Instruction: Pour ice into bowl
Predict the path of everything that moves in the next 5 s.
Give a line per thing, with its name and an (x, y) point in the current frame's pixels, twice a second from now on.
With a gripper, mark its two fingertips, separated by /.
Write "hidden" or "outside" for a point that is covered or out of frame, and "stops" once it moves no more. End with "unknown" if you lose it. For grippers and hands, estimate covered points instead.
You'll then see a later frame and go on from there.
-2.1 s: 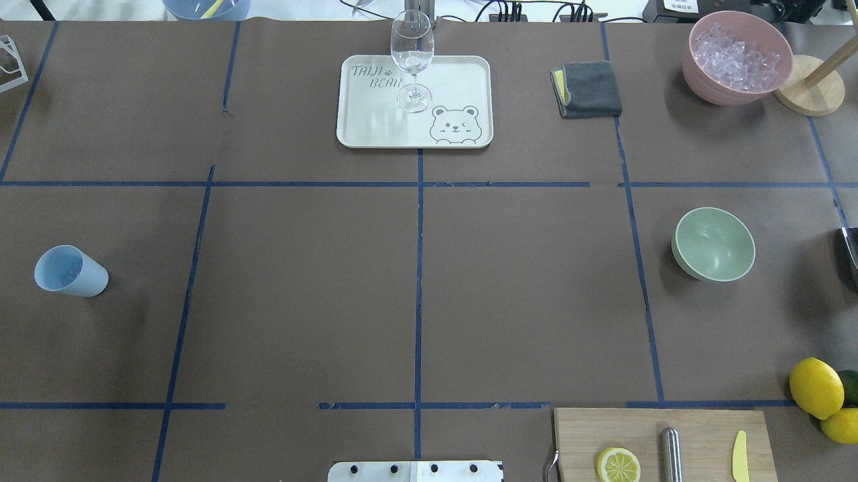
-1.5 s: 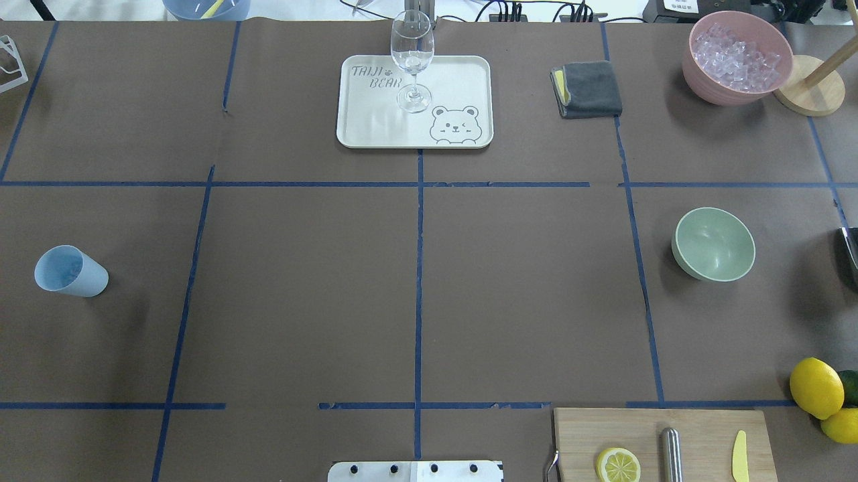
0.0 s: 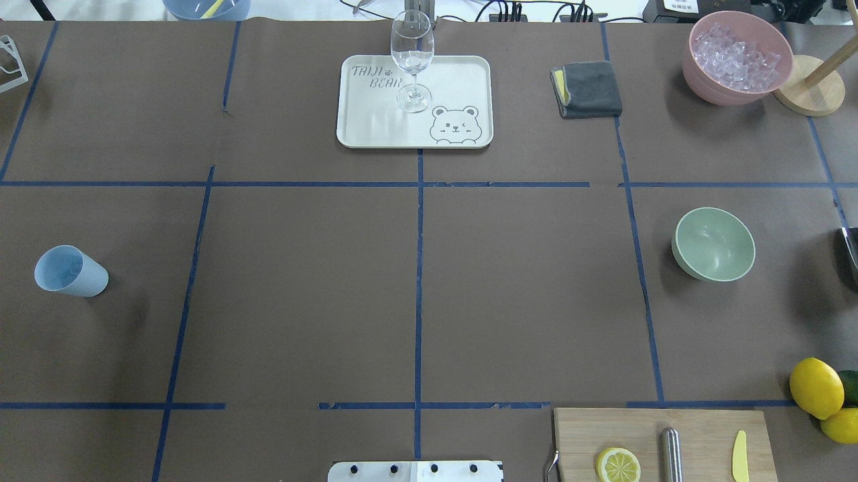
green bowl: (713, 245) (713, 245) (713, 245) (713, 245) (713, 245) (703, 244) (661, 226) (536, 222) (414, 248) (355, 269) (358, 275)
robot's right gripper: outside (850, 199)/outside (765, 212)/(810, 212) (718, 233)/(760, 233) (719, 246)/(749, 246) (736, 251)/(738, 251) (688, 228)/(690, 229) (568, 232)/(570, 233) (434, 263)/(437, 264) (391, 287)/(394, 288) (394, 294)/(397, 295)

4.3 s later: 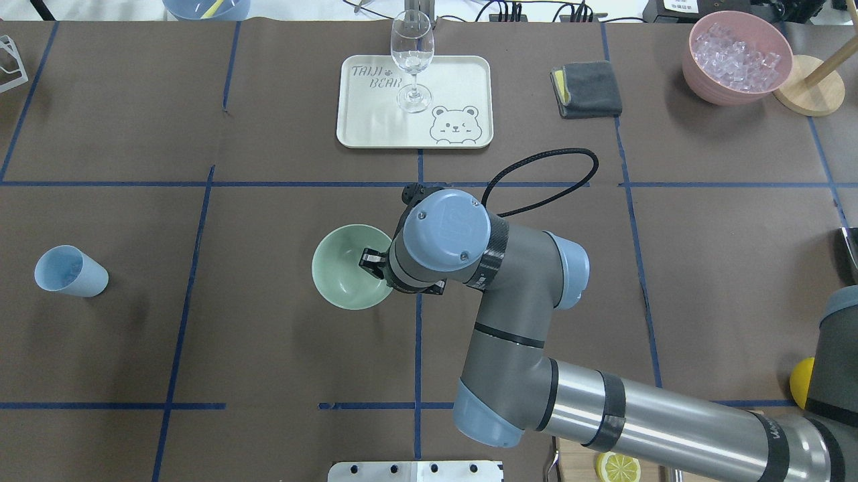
green bowl: (354, 266) (357, 273) (359, 279) stops
robot's left gripper: outside outside outside outside outside outside outside/(8, 238) outside/(37, 252) (2, 260)/(54, 268) (22, 287)/(74, 293) (37, 300)/(87, 304)
robot's right gripper: (394, 281)/(397, 281) (393, 293)/(396, 294) (391, 293)/(401, 297) (380, 278)/(412, 291) (452, 219)/(501, 242) (535, 198)/(584, 218) (547, 199)/(595, 217) stops

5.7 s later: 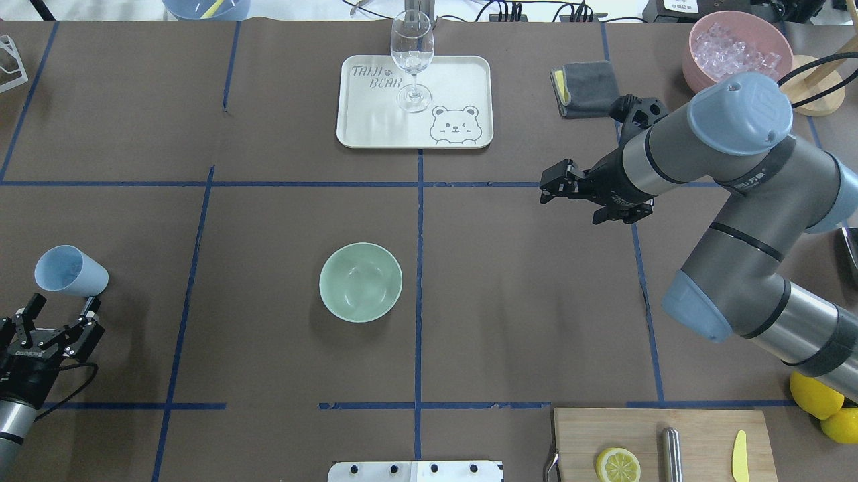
light blue cup: (71, 270) (71, 270) (69, 269) (67, 268) (67, 268) (67, 267) (65, 263) (96, 253) (149, 240) (203, 226) (239, 225)
small batch of ice cubes: hidden hidden hidden hidden hidden hidden hidden hidden hidden (216, 229) (239, 230)
robot's left gripper: (47, 295)/(98, 298) (50, 295)/(100, 297) (46, 287)/(97, 288) (46, 283)/(97, 284) (58, 270)/(109, 270) (53, 263)/(104, 262) (63, 259)/(102, 258) (89, 240)/(126, 244) (163, 217)/(199, 229) (210, 210)/(244, 228) (246, 205)/(281, 228)

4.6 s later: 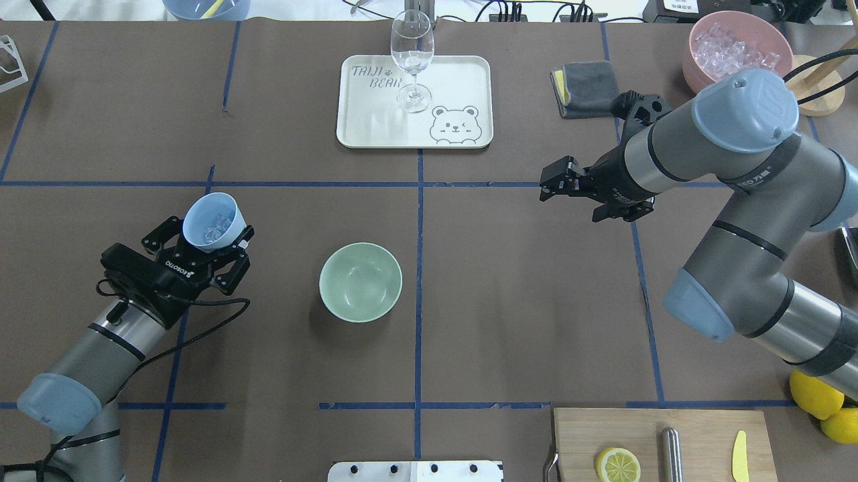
light blue cup: (214, 224) (246, 226) (278, 236) (311, 262) (323, 269) (325, 270) (324, 268) (324, 265) (321, 266) (317, 267) (313, 268)
small batch of ice cubes: (216, 229) (245, 231) (275, 240) (306, 265) (317, 269) hidden hidden hidden hidden (362, 283) (361, 285)
robot's left gripper: (217, 209)/(252, 228) (251, 205)/(286, 228) (272, 217)/(300, 246) (303, 238)/(322, 269) (316, 240)/(325, 271) (328, 243)/(327, 273) (333, 242)/(323, 270) (335, 239)/(321, 266) (329, 238)/(315, 263) (328, 241)/(313, 265) (325, 244)/(312, 267)

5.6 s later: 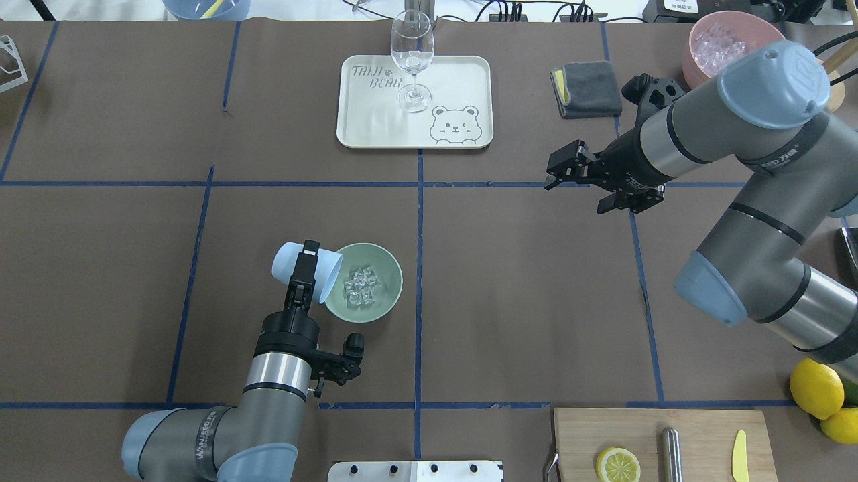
light blue cup: (307, 269) (271, 272) (211, 272) (140, 279) (81, 283) (54, 278) (51, 266) (53, 256) (60, 252) stops
robot's left gripper: (313, 243)/(307, 268) (267, 248)/(280, 273) (195, 253)/(229, 272) (138, 268)/(180, 278) (66, 279)/(106, 283) (52, 273)/(91, 276) (46, 262)/(86, 265) (55, 250)/(94, 252) (61, 246)/(100, 247) stops
robot's right gripper: (548, 186)/(596, 207) (547, 184)/(595, 206) (557, 180)/(605, 202) (599, 172)/(647, 193) stops

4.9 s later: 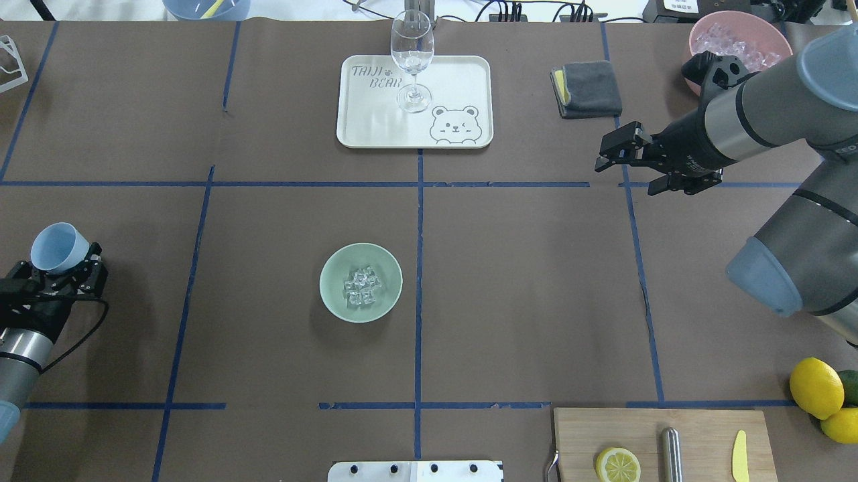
robot's left gripper: (62, 245)/(101, 246) (57, 250)/(107, 253) (58, 246)/(109, 256) (46, 252)/(97, 264) (40, 270)/(88, 286) (21, 300)/(65, 321) outside/(31, 362) outside outside outside outside
robot's right gripper: (598, 168)/(647, 189) (596, 168)/(645, 190) (593, 169)/(642, 192) (590, 168)/(639, 192) (588, 168)/(637, 194) (584, 173)/(632, 198) (548, 189)/(597, 214) (489, 227)/(539, 251) (429, 286)/(483, 304) (386, 292)/(437, 308) (379, 284)/(423, 299)

